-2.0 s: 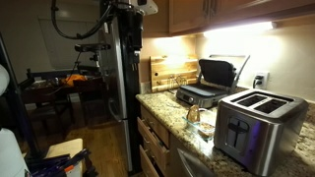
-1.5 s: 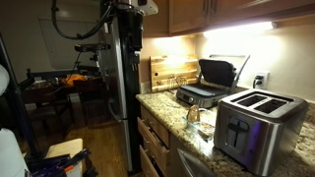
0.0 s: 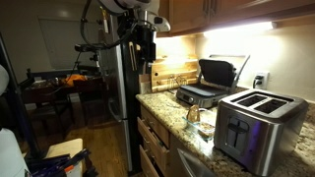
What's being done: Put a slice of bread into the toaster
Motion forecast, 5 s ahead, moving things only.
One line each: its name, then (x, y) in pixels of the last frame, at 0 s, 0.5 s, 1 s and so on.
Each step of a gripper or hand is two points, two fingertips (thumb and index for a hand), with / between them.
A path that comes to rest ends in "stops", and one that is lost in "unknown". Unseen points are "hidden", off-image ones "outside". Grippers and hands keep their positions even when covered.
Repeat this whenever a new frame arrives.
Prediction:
human hand: outside outside outside outside (1, 109)/(9, 113) (4, 112)/(15, 116) (4, 113)/(17, 116) outside outside outside outside
gripper: (149, 73)/(141, 74) (158, 78)/(150, 78) (167, 82)/(158, 81) (173, 85)/(164, 84) (181, 90)/(171, 88) (186, 93)/(176, 91) (189, 95)/(179, 93) (192, 97)/(182, 95) (192, 97)/(181, 95) (192, 97)/(182, 95) (193, 99)/(183, 97)

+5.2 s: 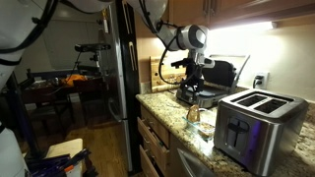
slice of bread: (193, 115) (193, 115) (193, 115) (193, 115) (193, 115) (193, 115) (194, 115) (195, 115) (195, 112) (195, 109) (196, 107)
gripper: (194, 101)/(183, 98) (196, 104)/(185, 101) (198, 107)/(188, 104) (200, 107)/(189, 104) (200, 108)/(190, 105) (201, 108)/(190, 105) (198, 109)/(192, 108) (196, 109)/(194, 109) (196, 109)/(194, 108) (196, 103)/(195, 103) (196, 101)/(195, 100)

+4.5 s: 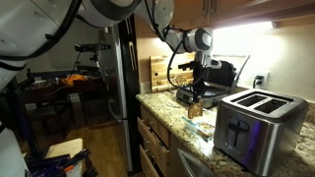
slice of bread: (195, 109) (196, 107) (195, 105) (197, 102) (201, 99) (207, 95) (210, 92) (213, 90) (218, 85) (225, 80) (230, 81)
gripper: (196, 103)/(195, 102) (196, 101)/(195, 100) (196, 98)/(194, 97) (195, 96)/(194, 95) (202, 91)/(201, 91) (207, 87)/(205, 87) (210, 85)/(208, 85) (212, 83)/(211, 83) (217, 77)/(215, 76) (224, 71)/(222, 71) (231, 73)/(229, 73)

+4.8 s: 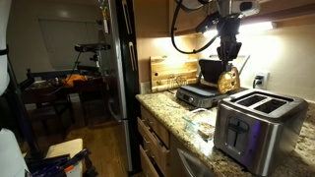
slice of bread: (229, 81) (232, 83) (233, 83) (235, 83) (240, 83) (244, 85) (247, 88) (249, 92) (249, 113) stops
gripper: (228, 72)/(226, 72) (233, 74)/(231, 74) (232, 72)/(229, 72) (237, 72)/(233, 73) (239, 73)/(236, 73) (245, 73)/(242, 74) (247, 77)/(244, 77) (248, 79)/(245, 79) (253, 76)/(241, 78) (249, 70)/(229, 73) (230, 67)/(213, 70)

